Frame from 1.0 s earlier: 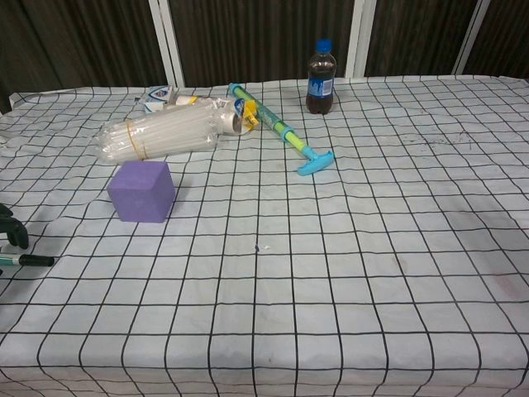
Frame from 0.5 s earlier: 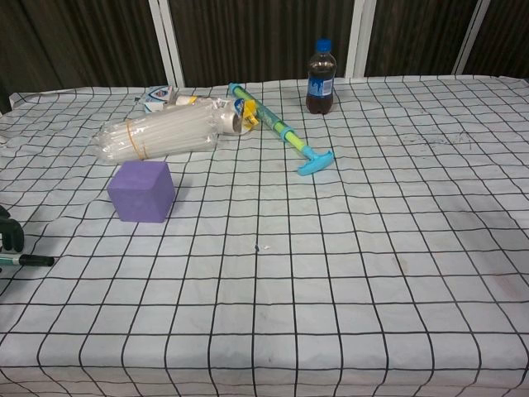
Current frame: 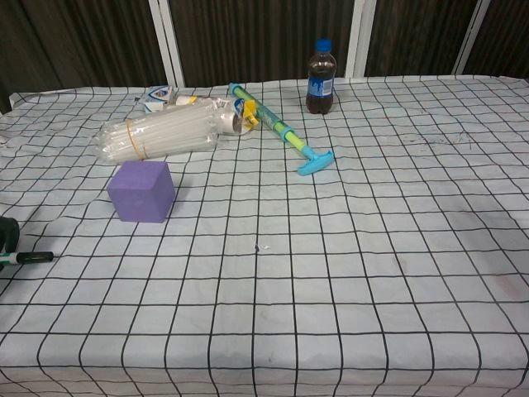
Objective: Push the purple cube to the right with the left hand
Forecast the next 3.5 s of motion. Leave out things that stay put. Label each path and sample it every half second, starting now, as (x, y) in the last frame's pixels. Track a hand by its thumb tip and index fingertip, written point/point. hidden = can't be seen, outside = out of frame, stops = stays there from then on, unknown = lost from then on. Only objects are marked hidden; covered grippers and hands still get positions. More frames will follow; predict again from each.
purple cube: (142, 191) (142, 191) (142, 191) (165, 192) (229, 194) (279, 194) stops
green marker with black cap: (7, 259) (21, 211) (48, 198) (94, 195) (164, 200) (211, 198) (98, 218) (58, 243)
left robot hand: (2, 266)/(11, 251) (18, 219)/(24, 204) (48, 205)/(54, 191) (99, 202)/(104, 189) (164, 208)/(168, 194) (208, 205)/(212, 191) (100, 227)/(104, 212) (50, 250)/(64, 229)

